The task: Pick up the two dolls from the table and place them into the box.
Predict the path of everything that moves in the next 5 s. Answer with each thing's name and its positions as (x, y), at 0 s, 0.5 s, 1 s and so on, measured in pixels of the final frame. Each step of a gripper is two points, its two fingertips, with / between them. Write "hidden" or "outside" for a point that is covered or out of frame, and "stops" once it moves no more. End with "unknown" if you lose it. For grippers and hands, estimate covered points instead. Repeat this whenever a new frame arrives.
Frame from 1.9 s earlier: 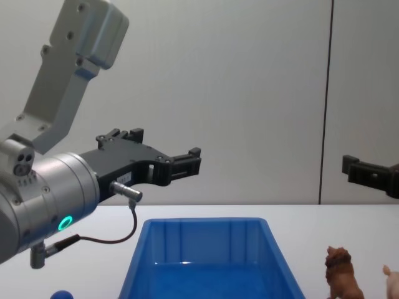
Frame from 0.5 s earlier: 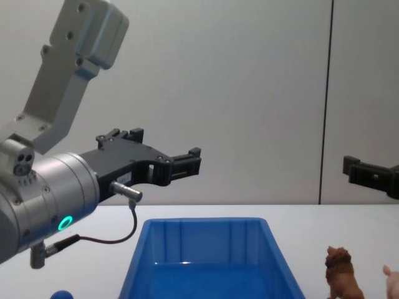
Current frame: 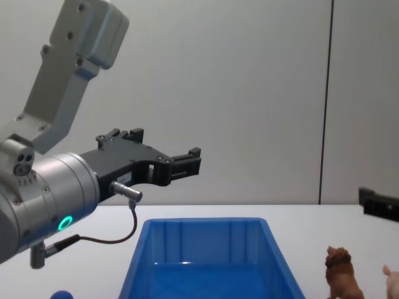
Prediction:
pink pig figurine: (397, 288) (397, 288) (397, 288) (397, 288) (395, 288) (391, 247) (366, 209) (292, 198) (200, 273) (175, 292) (170, 292)
right gripper: (363, 196)/(398, 181) (382, 245)/(398, 228) (391, 285)/(398, 268) outside outside outside (353, 225)/(376, 214) (279, 215)/(302, 205) (233, 223)/(273, 206) (250, 226)/(301, 207) (291, 230)/(350, 211)

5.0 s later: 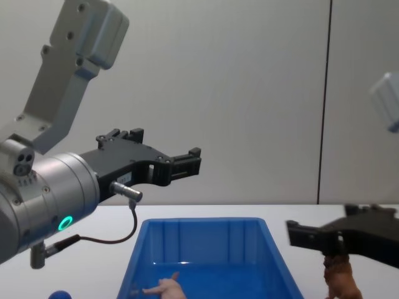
brown lion figurine: (343, 279) (343, 279) (343, 279) (332, 254) (321, 228) (310, 202) (233, 246) (187, 269) (177, 273) stops
left gripper: (138, 135)/(196, 158) (138, 135)/(196, 158) (138, 135)/(196, 158) (138, 135)/(196, 158) (138, 135)/(196, 158) (138, 135)/(196, 158) (138, 135)/(196, 158) (138, 135)/(196, 158) (138, 135)/(196, 158) (126, 144)/(184, 167) (94, 167)/(153, 188)
right gripper: (291, 230)/(350, 211) (322, 254)/(384, 235) (317, 286)/(375, 268) (311, 261)/(358, 245) (306, 237)/(342, 223) (301, 212)/(326, 201) (248, 213)/(285, 200) (239, 221)/(291, 206) (284, 227)/(345, 212) (326, 228)/(388, 214) (340, 228)/(395, 215)

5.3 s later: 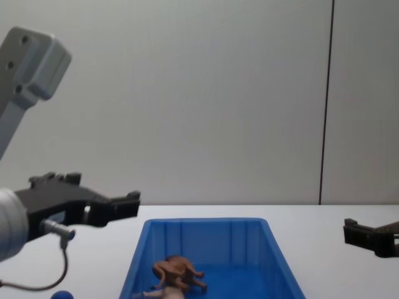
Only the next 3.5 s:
rounded blue toy: (62, 297) (62, 297) (62, 297) hidden (62, 297) (65, 285) (81, 235) (133, 190)
left gripper: (75, 180)/(135, 201) (51, 215)/(111, 235) (27, 250)/(88, 269) (33, 272)/(82, 287) (48, 284)/(79, 294) (59, 268)/(79, 275) (77, 211)/(92, 217) (125, 159)/(145, 167)

